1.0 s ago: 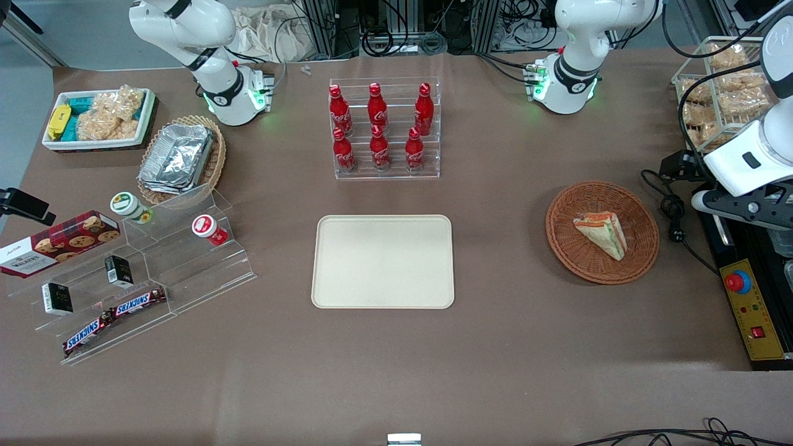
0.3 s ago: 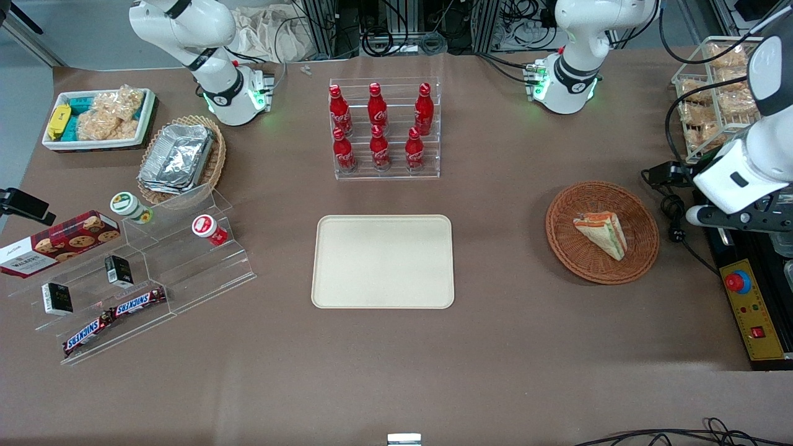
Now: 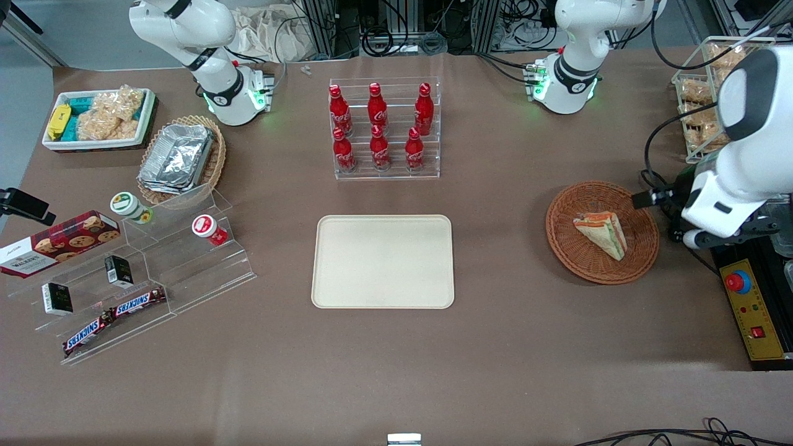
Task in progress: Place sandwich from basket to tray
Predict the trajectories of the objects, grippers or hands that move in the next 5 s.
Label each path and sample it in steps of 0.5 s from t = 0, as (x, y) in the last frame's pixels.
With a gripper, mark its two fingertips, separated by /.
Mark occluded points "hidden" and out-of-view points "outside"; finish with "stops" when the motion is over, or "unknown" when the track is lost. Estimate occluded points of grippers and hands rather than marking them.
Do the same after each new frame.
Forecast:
wrapped triangular sandwich: (602, 233) (602, 233) (602, 233) (602, 235) (603, 238) (621, 229) (589, 215) (499, 237) hidden hidden hidden
gripper: (638, 210)/(682, 199) (612, 245)/(632, 215) (605, 246)/(615, 214) (604, 248)/(612, 217) (609, 247)/(610, 234) (633, 236)/(635, 228) (592, 210)/(599, 205) (494, 218)/(502, 217) (443, 246)/(450, 244) (432, 263)/(438, 260) (421, 260)/(436, 254)

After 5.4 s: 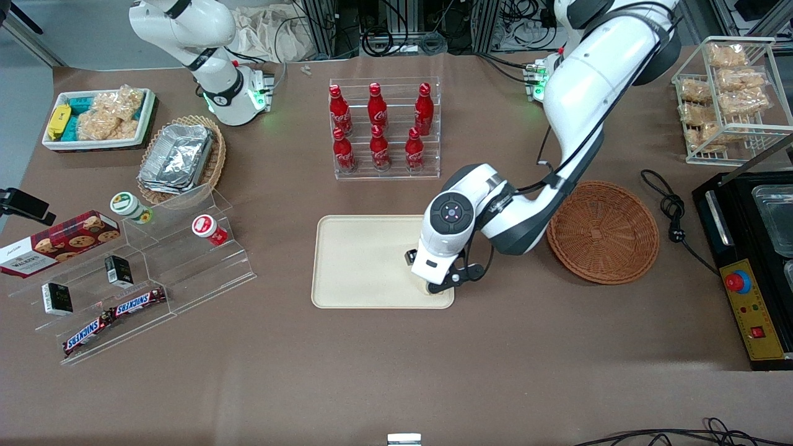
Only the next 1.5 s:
gripper: (419, 265)/(451, 253) (492, 248)/(534, 240) (594, 204)/(642, 206) (650, 183)/(700, 192)

